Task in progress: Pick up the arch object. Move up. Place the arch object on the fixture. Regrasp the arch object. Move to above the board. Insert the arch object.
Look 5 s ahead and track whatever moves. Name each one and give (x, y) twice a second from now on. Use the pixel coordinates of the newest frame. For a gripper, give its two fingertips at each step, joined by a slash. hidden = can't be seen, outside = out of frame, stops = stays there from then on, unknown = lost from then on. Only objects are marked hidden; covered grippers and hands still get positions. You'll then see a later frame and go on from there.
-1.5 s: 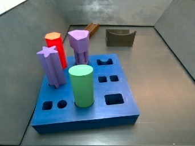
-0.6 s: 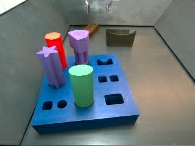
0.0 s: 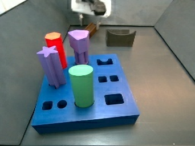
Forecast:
brown arch block: (90, 31) (88, 30) (86, 29) (85, 28) (85, 22) (84, 14) (83, 5) (83, 1) (90, 0) (99, 0) (108, 1)
gripper: (98, 29)/(84, 26) (91, 33)/(85, 31) (90, 33)/(84, 31) (90, 31)/(84, 30) (90, 27)/(84, 26) (90, 19)/(84, 18) (90, 9)/(83, 8) outside outside outside outside

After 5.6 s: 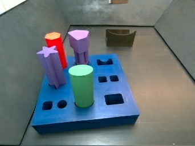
brown arch block: (119, 1) (124, 1) (123, 9) (123, 23) (122, 30) stops
gripper: (123, 4)/(113, 4) (130, 4)/(121, 5) (128, 15)/(119, 15) (126, 32)/(117, 31) (125, 35)/(117, 35) (132, 32)/(114, 31) (135, 16)/(116, 15) (141, 5)/(119, 2) outside outside outside

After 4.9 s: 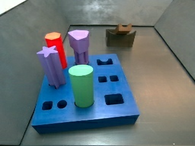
gripper: outside outside outside outside outside outside outside outside outside outside (134, 10)/(113, 9)

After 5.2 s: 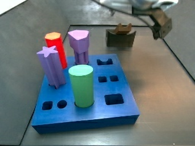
brown arch block: (122, 31) (121, 30) (123, 23) (127, 9) (125, 2) hidden hidden hidden hidden (94, 4) (96, 6)
gripper: (133, 17)/(113, 16) (132, 29)/(113, 29) (129, 24)/(120, 23) (134, 8)/(124, 7) outside outside outside outside outside outside outside

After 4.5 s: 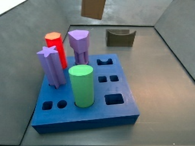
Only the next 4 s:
brown arch block: (94, 4) (96, 6) (98, 7) (102, 12) (108, 21) (115, 23) (113, 31) (108, 41) (106, 48)
gripper: outside outside outside outside (120, 0)/outside (126, 8)/(111, 6) (122, 22)/(109, 20) (117, 32)/(104, 30) (113, 41)/(101, 41)

